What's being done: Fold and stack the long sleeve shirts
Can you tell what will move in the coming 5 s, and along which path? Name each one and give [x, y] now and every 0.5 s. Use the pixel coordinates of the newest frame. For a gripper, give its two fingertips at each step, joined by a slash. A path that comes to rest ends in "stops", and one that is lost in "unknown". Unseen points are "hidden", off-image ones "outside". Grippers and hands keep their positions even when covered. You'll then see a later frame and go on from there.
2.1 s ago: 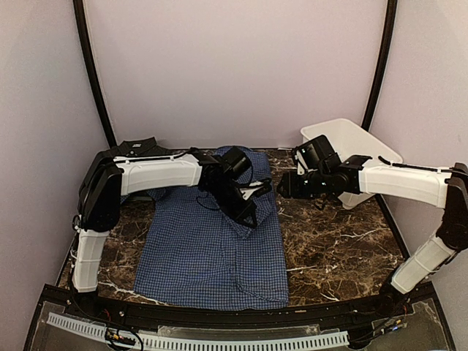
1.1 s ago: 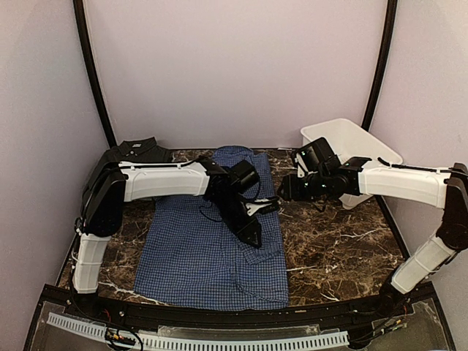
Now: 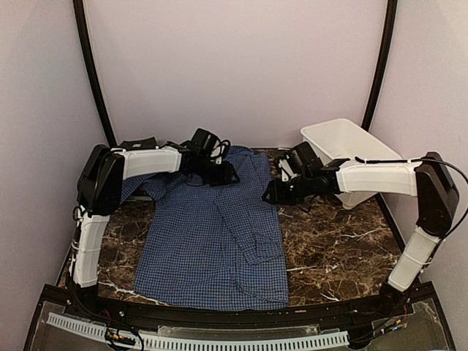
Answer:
blue checked long sleeve shirt: [211, 233] [211, 233] [217, 233] [225, 233] stops
robot's left gripper: [230, 183]/[239, 182] [229, 190]/[238, 188] [232, 191]/[242, 189] [249, 190]/[259, 187] [240, 181]/[253, 178] [184, 151]/[199, 146] [102, 193]/[114, 182] [93, 210]/[103, 198] [95, 210]/[104, 202] [98, 212]/[98, 211] [102, 216]/[108, 210]
robot's right gripper: [263, 198]/[274, 199] [245, 216]/[255, 216] [258, 228]/[268, 228] [268, 228]/[278, 228] [272, 226]/[282, 226] [266, 201]/[279, 201] [266, 189]/[281, 188] [268, 187]/[282, 187] [270, 192]/[284, 191] [269, 192]/[283, 192] [266, 194]/[281, 194]

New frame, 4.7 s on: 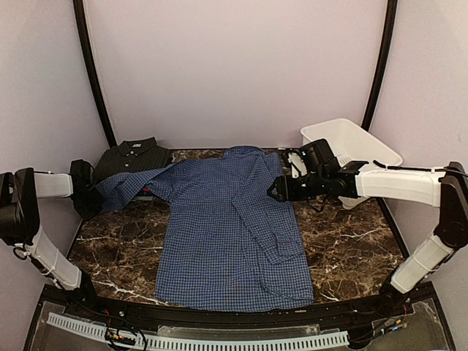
blue checked long sleeve shirt: [224, 232] [224, 232] [224, 232] [225, 232] [228, 232] [230, 233] [232, 234] stops
robot's left gripper: [99, 211]/[99, 211] [94, 217]/[104, 206] [94, 213]/[104, 206] [100, 212]/[100, 212] [121, 195]/[121, 195] [172, 189]/[172, 189] [197, 177]/[197, 177] [201, 174]/[201, 174] [204, 174]/[204, 173] [207, 165]/[210, 147] [177, 163]/[188, 159]
robot's right gripper: [268, 193]/[282, 192] [265, 194]/[280, 193] [266, 196]/[280, 195] [266, 197]/[280, 197] [265, 197]/[279, 197] [252, 191]/[266, 190] [232, 197]/[248, 194] [215, 196]/[232, 192] [207, 183]/[218, 179] [213, 180]/[214, 180] [212, 178]/[212, 177]

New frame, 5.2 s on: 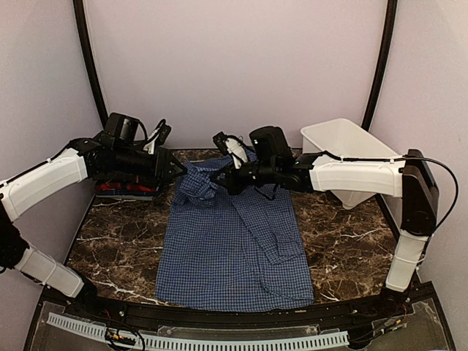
robot's left gripper: [177, 173]/[187, 172] [187, 182]/[194, 182] [203, 189]/[204, 189] [210, 184]/[211, 185] [216, 184]/[216, 184] [226, 197]/[227, 198] [226, 198]/[226, 199] [232, 207]/[233, 207] [232, 208]/[234, 210] [206, 217]/[217, 221] [154, 274]/[162, 274]
robot's right gripper: [211, 179]/[211, 179] [211, 182]/[211, 182] [213, 180]/[225, 173] [220, 173]/[236, 173] [221, 176]/[236, 184] [220, 174]/[233, 184] [224, 181]/[233, 187] [227, 187]/[238, 194] [239, 198]/[240, 198] [238, 181]/[239, 181] [234, 168]/[234, 168]

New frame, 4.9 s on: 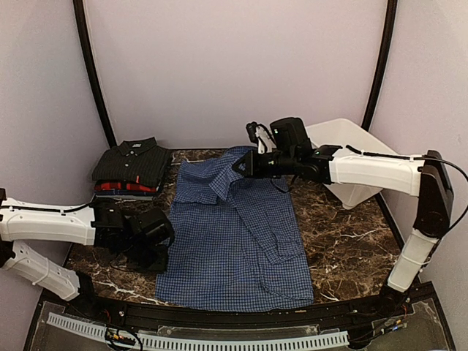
blue checked long sleeve shirt: [233, 235] [233, 235] [233, 235] [232, 233] [240, 230] [250, 230] [252, 231] [251, 234] stops
robot's left gripper: [158, 269]/[166, 269] [153, 286]/[160, 285] [157, 288]/[160, 288] [150, 284]/[150, 283] [190, 260]/[191, 260] [231, 275]/[231, 275] [238, 281]/[239, 282] [231, 275]/[242, 279] [191, 277]/[200, 278] [192, 284]/[199, 285] [194, 289]/[203, 291]
robot's right gripper: [234, 167]/[234, 167] [233, 166]/[233, 166] [231, 156]/[232, 156] [237, 140]/[237, 140] [258, 126]/[259, 126] [299, 115]/[300, 115] [303, 127]/[303, 127] [296, 133]/[296, 133] [253, 174]/[253, 174] [216, 206]/[216, 205] [211, 217]/[211, 217]

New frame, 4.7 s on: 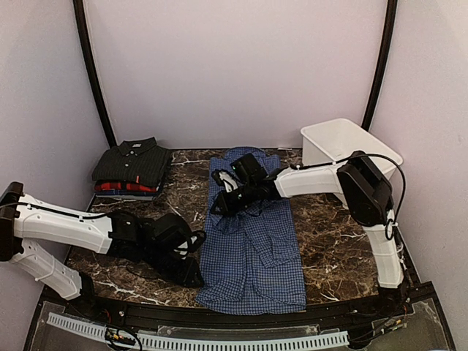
blue checked long sleeve shirt: [250, 237] [250, 237] [250, 237] [250, 237] [249, 237] [249, 237] [249, 237] [248, 236] [238, 231] stops
robot's left gripper: [195, 284]/[204, 286] [199, 290]/[208, 291] [199, 292]/[205, 294] [201, 298]/[201, 298] [195, 303]/[204, 306] [195, 241]/[204, 239] [207, 192]/[213, 188] [216, 194]/[221, 191] [210, 184]/[214, 181] [203, 182]/[210, 179] [193, 186]/[202, 181]
robot's right gripper: [211, 212]/[212, 212] [210, 216]/[211, 216] [210, 216]/[210, 216] [210, 218]/[210, 218] [210, 220]/[210, 220] [212, 199]/[213, 199] [235, 177]/[235, 177] [248, 192]/[248, 192] [236, 224]/[236, 224] [207, 224]/[207, 224] [205, 225]/[207, 224]

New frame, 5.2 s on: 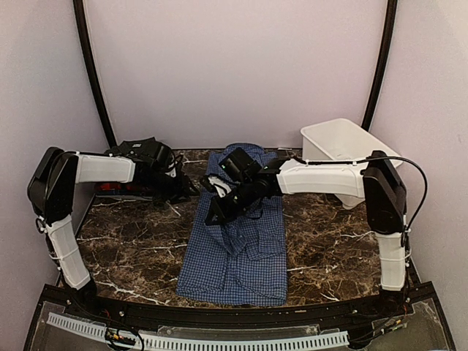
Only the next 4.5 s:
robot's left gripper: [191, 199]/[199, 194] [195, 215]/[205, 209] [194, 235]/[205, 230] [189, 248]/[201, 245] [194, 249]/[199, 248] [198, 243]/[198, 242] [191, 249]/[191, 249] [186, 252]/[187, 252] [184, 258]/[189, 257] [194, 215]/[205, 213]
robot's right gripper: [206, 224]/[208, 224] [206, 219]/[217, 216] [225, 237]/[237, 232] [221, 249]/[237, 238] [225, 248]/[230, 244] [221, 246]/[222, 246] [216, 262]/[219, 259] [235, 202]/[245, 199] [236, 199]/[244, 198] [253, 200]/[262, 201]

